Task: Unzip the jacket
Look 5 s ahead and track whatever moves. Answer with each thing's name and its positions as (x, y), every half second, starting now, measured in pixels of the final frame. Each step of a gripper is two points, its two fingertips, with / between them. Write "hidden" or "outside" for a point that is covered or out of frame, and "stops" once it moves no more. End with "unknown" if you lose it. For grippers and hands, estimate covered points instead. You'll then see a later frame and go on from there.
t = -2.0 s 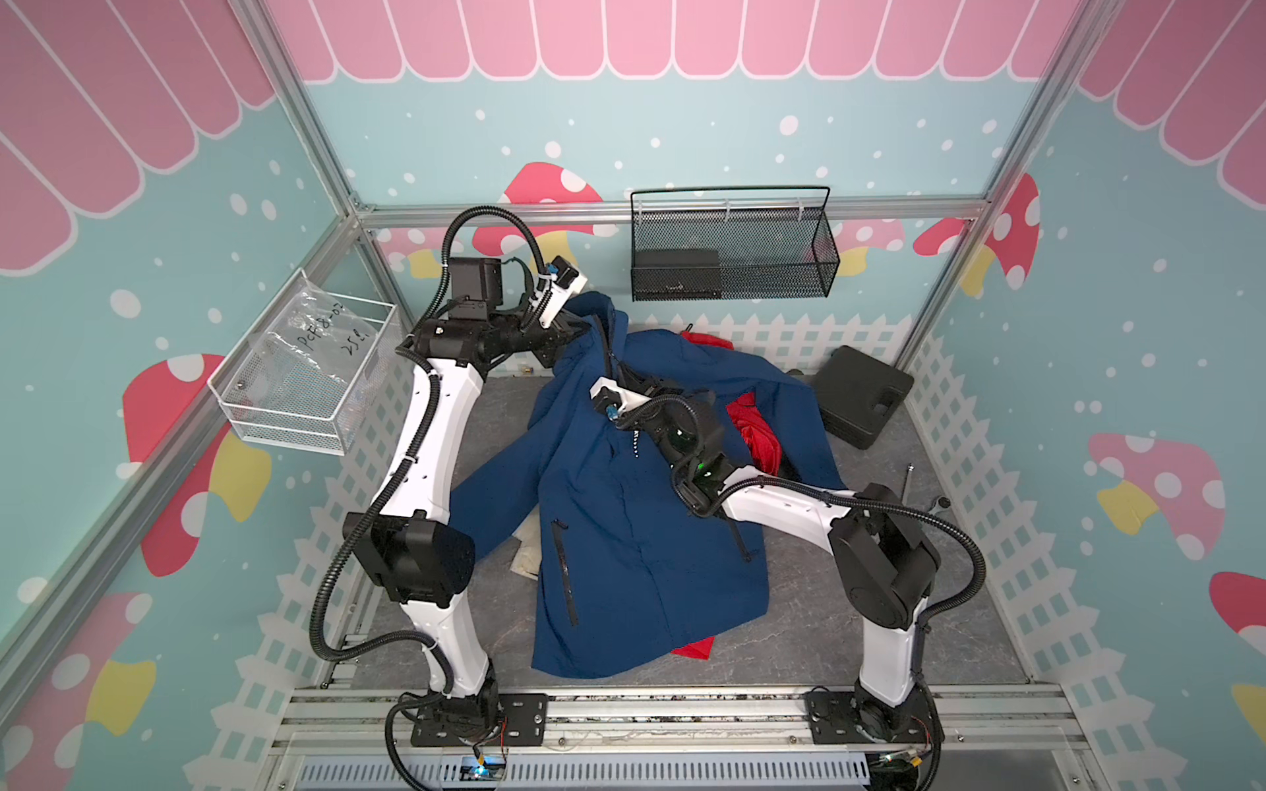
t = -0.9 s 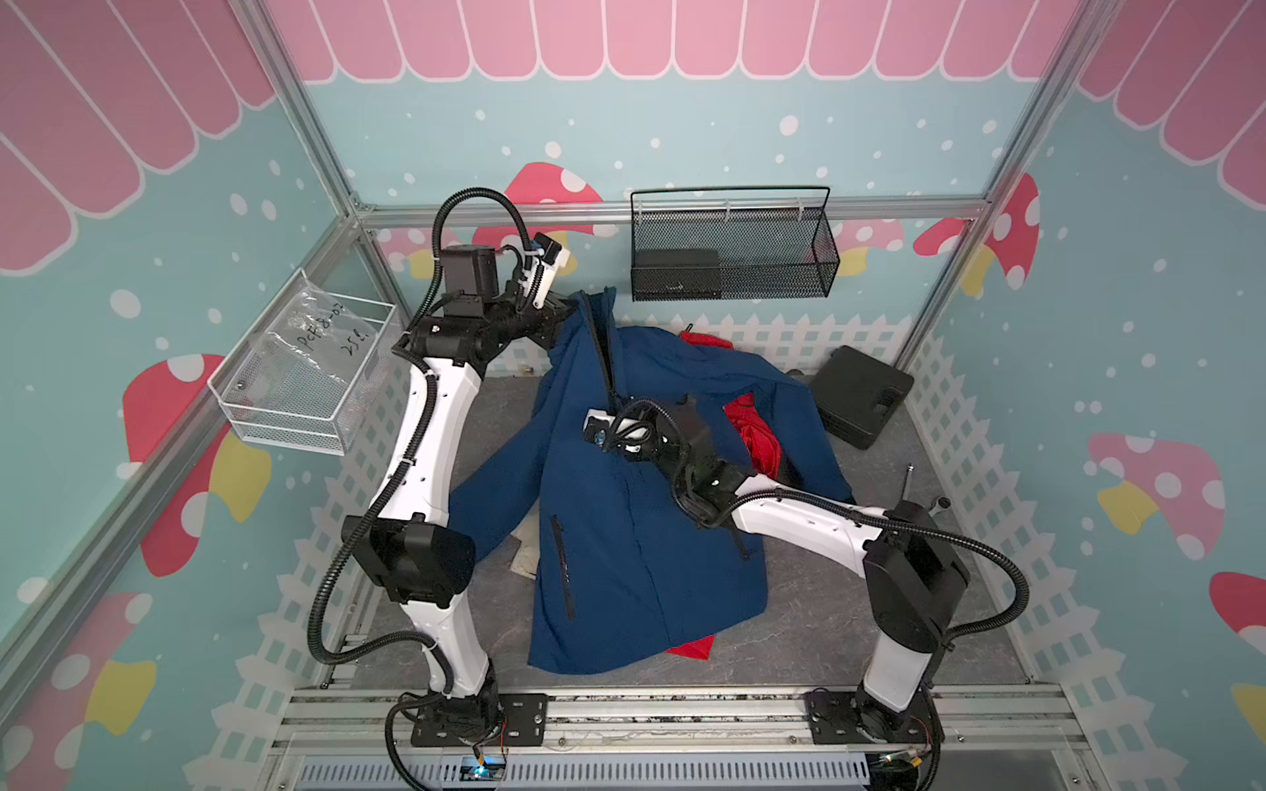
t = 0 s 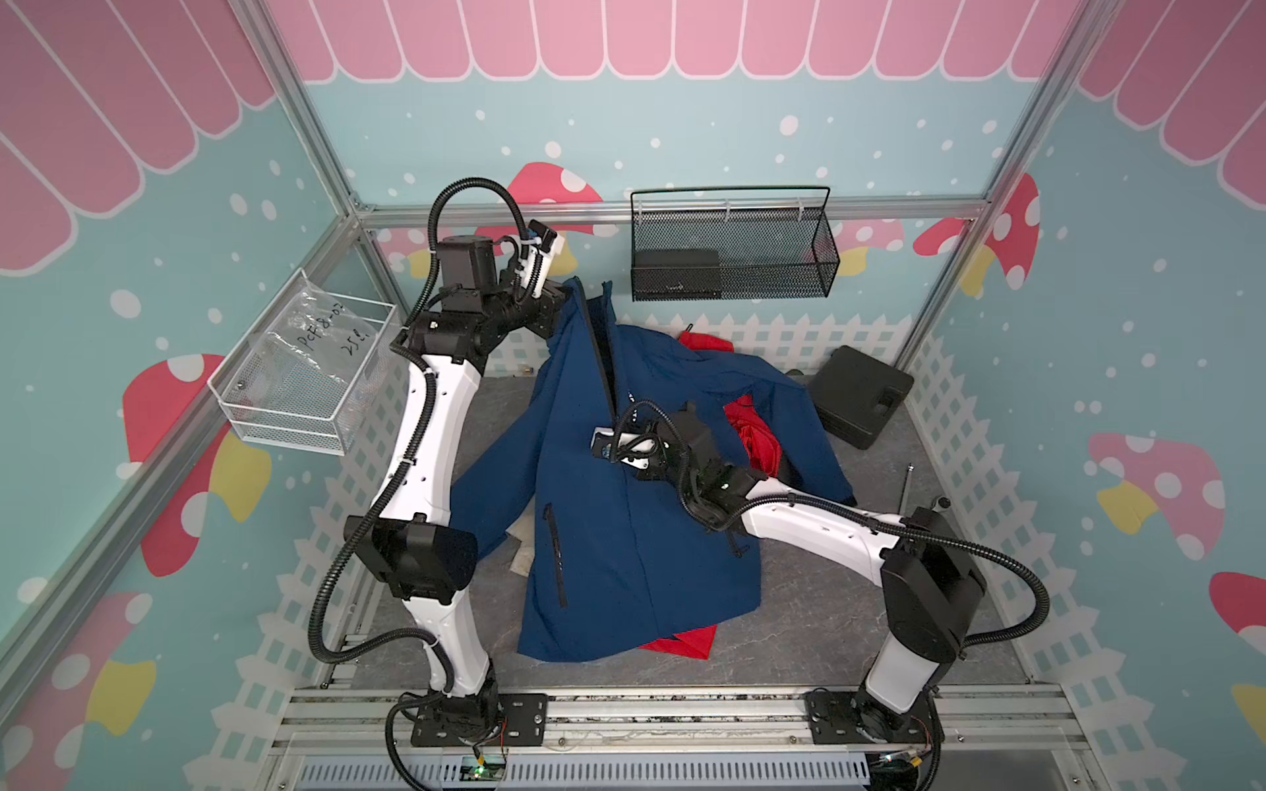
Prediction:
robot's right gripper: (630, 428)/(630, 426) (634, 440)/(634, 438) (638, 452)/(638, 450) (643, 469)/(643, 468) (644, 492)/(644, 490) (646, 515)/(646, 514) (651, 538)/(651, 536) (657, 550)/(657, 548) (662, 565)/(662, 563) (665, 575)/(665, 573) (668, 591)/(668, 589)

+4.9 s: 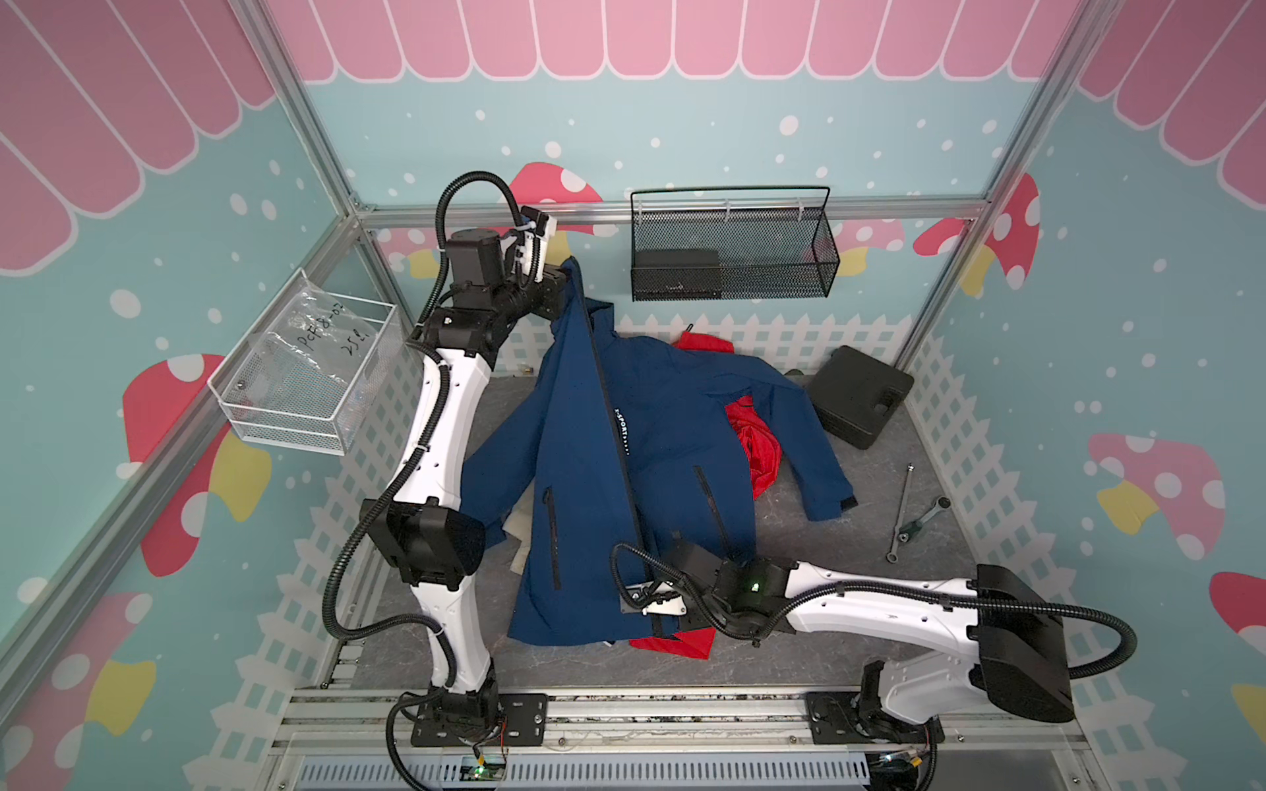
navy blue jacket: (627, 477) (627, 473) (626, 465) (633, 482) (635, 486) (635, 486) (635, 486) (634, 486) (619, 488) (563, 495) (538, 496)
robot's left gripper: (566, 271)/(566, 271) (557, 268)/(558, 268) (535, 250)/(535, 251) (518, 282)/(559, 287) (488, 415)/(525, 396) (514, 477)/(540, 456) (532, 487)/(549, 469) (538, 485)/(549, 473) (537, 471)/(538, 471) (477, 420)/(478, 420) (456, 412)/(460, 410)
robot's right gripper: (668, 589)/(668, 587) (672, 607)/(672, 605) (689, 634)/(688, 632) (673, 620)/(675, 566) (703, 451)/(737, 428) (741, 435)/(767, 432) (723, 426)/(741, 421) (712, 432)/(730, 431) (690, 435)/(691, 435) (541, 417)/(542, 416) (511, 412)/(516, 409)

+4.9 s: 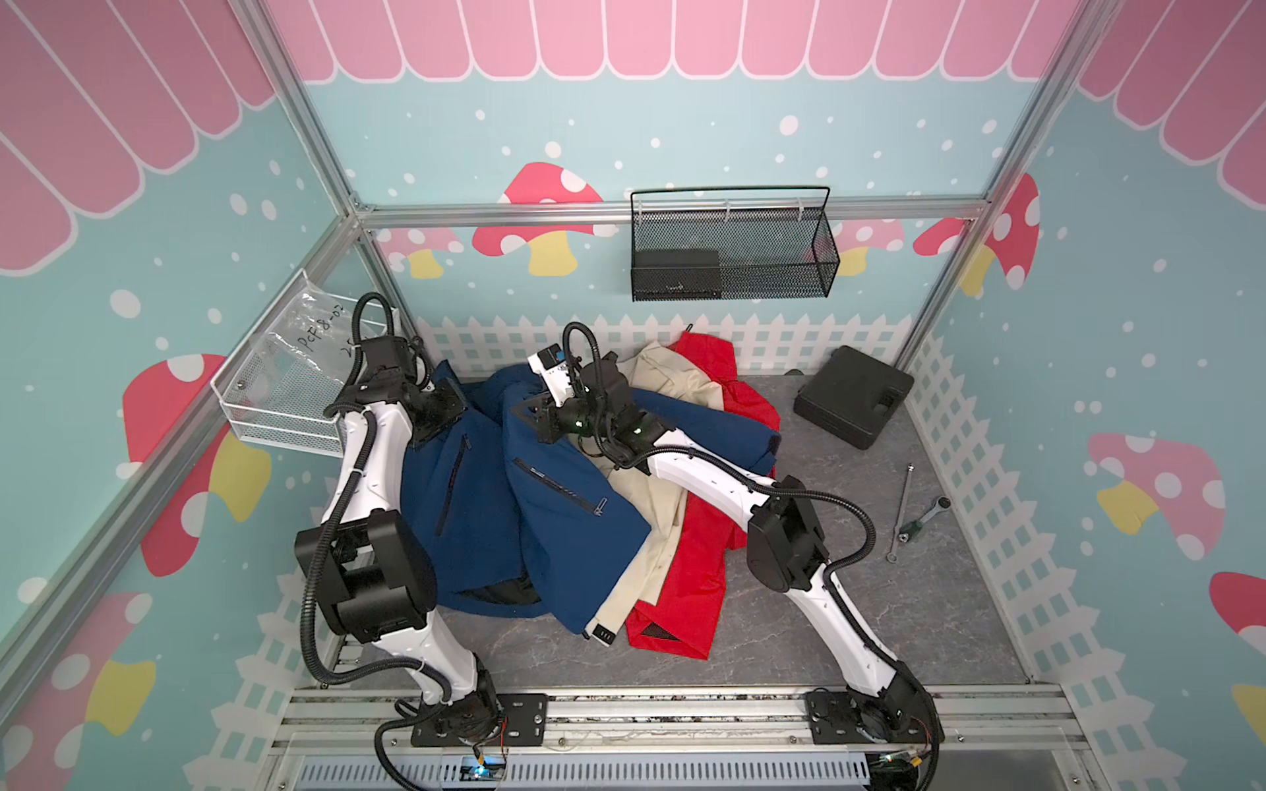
navy blue jacket: (538, 496) (538, 495) (538, 494) (538, 494) (535, 491) (525, 486) (517, 486) (508, 473) (500, 477) (502, 492) (502, 504)
robot's left gripper: (458, 412)/(458, 411) (443, 417)/(472, 399) (506, 406)/(535, 398) (505, 412)/(535, 404) (511, 408)/(541, 402) (587, 340)/(619, 362) (639, 325)/(658, 345) (611, 262)/(611, 262) (492, 303)/(493, 303) (472, 438)/(472, 438) (407, 490)/(442, 462)
robot's right gripper: (512, 406)/(513, 406) (572, 429)/(602, 410) (724, 416)/(762, 405) (745, 439)/(780, 434) (742, 425)/(744, 425) (694, 317)/(696, 315) (669, 329)/(670, 327) (667, 344)/(700, 315) (685, 398)/(716, 374) (686, 413)/(716, 391) (707, 433)/(739, 426)

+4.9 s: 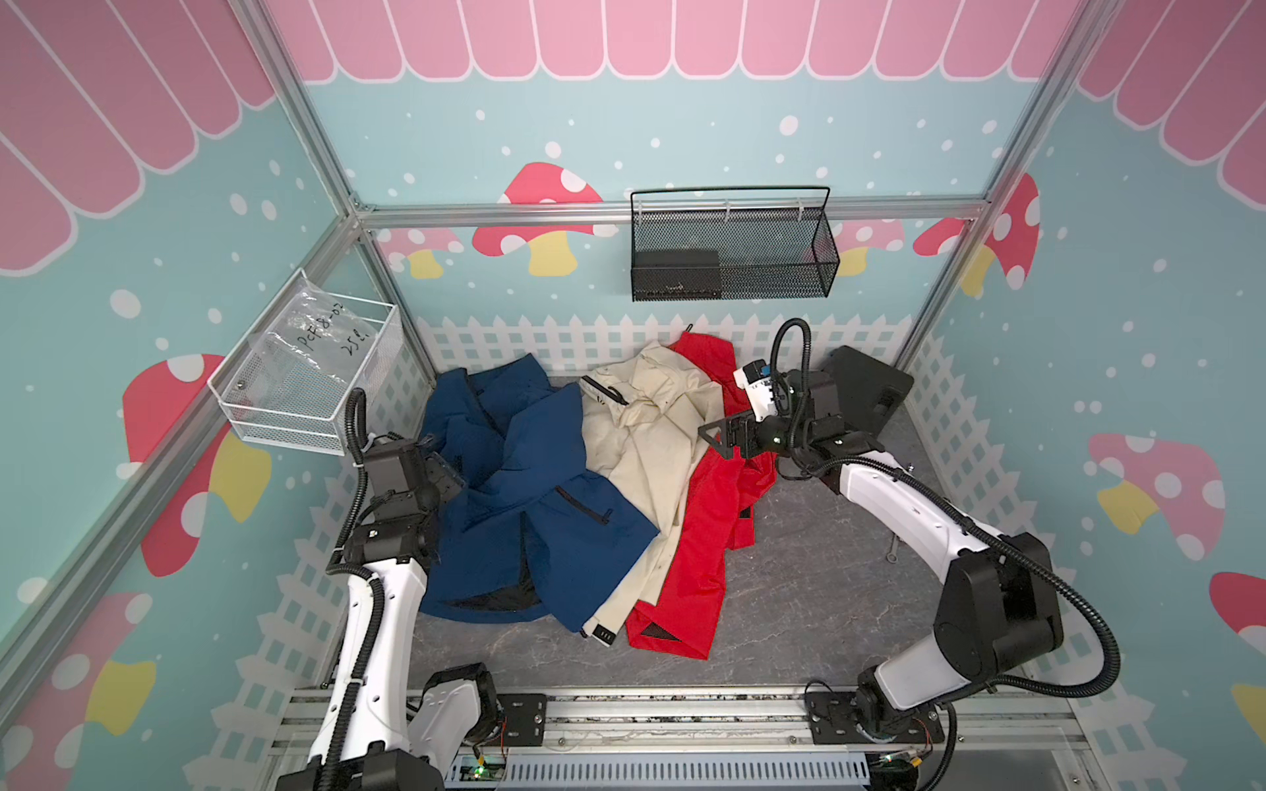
cream jacket with black zipper: (627, 475) (627, 475) (627, 475) (627, 475) (641, 449) (672, 402) (675, 390) (662, 356) (646, 314) (631, 273) (596, 279)
robot's left gripper: (408, 492)/(440, 465) (490, 433)/(527, 421) (598, 405)/(625, 392) (614, 415)/(637, 402) (661, 343)/(663, 342) (703, 223)/(706, 222) (693, 225)/(695, 223) (684, 223)/(687, 222) (529, 132)/(532, 130) (426, 36)/(426, 32) (386, 65)/(386, 62)
robot's right gripper: (701, 429)/(732, 419) (700, 437)/(727, 434) (700, 433)/(730, 429) (712, 429)/(742, 426) (719, 427)/(750, 416) (716, 437)/(744, 410) (715, 438)/(739, 410) (684, 453)/(687, 451) (726, 313)/(727, 312) (788, 233)/(790, 231) (771, 242)/(773, 240)

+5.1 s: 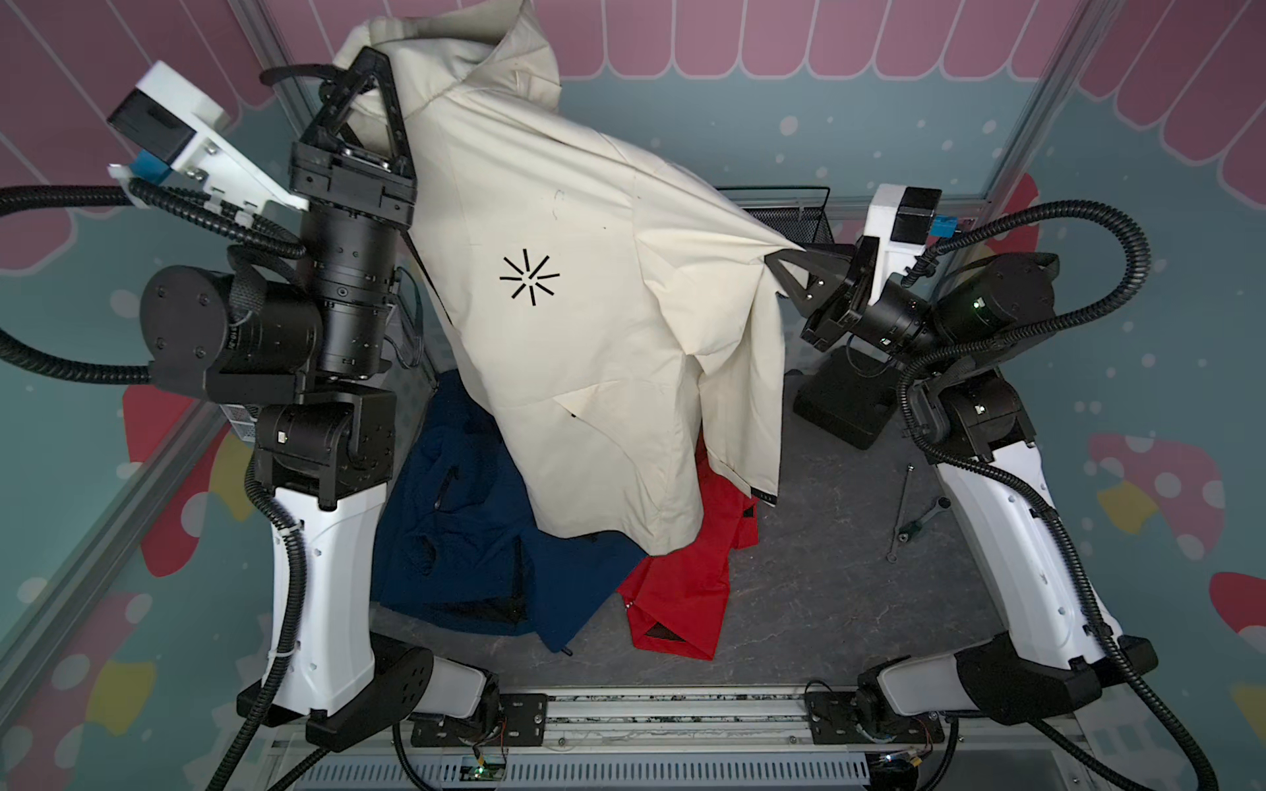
cream jacket with black zipper: (589, 281) (638, 362) (679, 433) (686, 457) (686, 457) (678, 435) (643, 381) (623, 346) (636, 374) (635, 420) (634, 466)
robot's left gripper: (374, 60)/(374, 57) (431, 65)/(432, 62) (578, 318)/(604, 295) (522, 388)/(552, 374) (543, 437)/(559, 429) (550, 405)/(550, 405) (380, 253)/(381, 253) (343, 245)/(344, 245) (330, 243)/(331, 243) (395, 268)/(410, 264) (441, 381)/(474, 363)
robot's right gripper: (768, 246)/(769, 244) (771, 252)/(773, 251) (793, 374)/(794, 374) (790, 372)/(791, 372) (789, 370)/(790, 370) (795, 360)/(796, 360) (866, 264)/(868, 264) (918, 234)/(920, 233) (995, 222)/(999, 222) (860, 271)/(871, 268) (798, 360)/(835, 355)

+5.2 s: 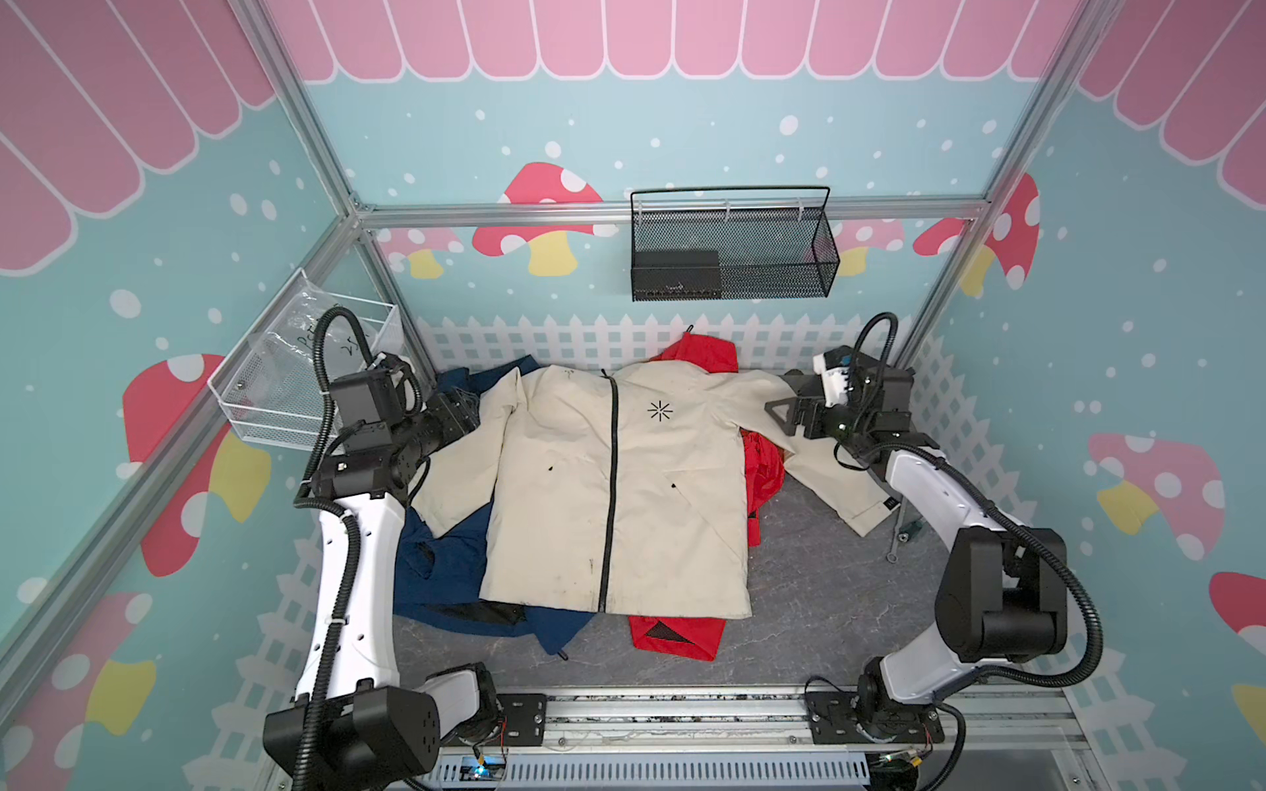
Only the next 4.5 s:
cream jacket with black zipper: (633, 484) (633, 484) (633, 484) (633, 484) (646, 483) (668, 494) (669, 509) (667, 519) stops
robot's left gripper: (441, 420)/(476, 400) (480, 527)/(505, 508) (486, 540)/(519, 523) (497, 535)/(515, 526) (520, 530)/(521, 529) (552, 556)/(552, 555) (539, 576)/(540, 576) (535, 598)/(536, 598) (506, 524)/(540, 506) (578, 363)/(609, 354)
robot's right gripper: (768, 405)/(799, 403) (742, 493)/(762, 494) (738, 532)/(756, 536) (730, 542)/(741, 546) (751, 529)/(753, 529) (801, 527)/(802, 528) (801, 553)/(803, 554) (797, 565)/(799, 566) (789, 488)/(826, 505) (718, 402)/(753, 398)

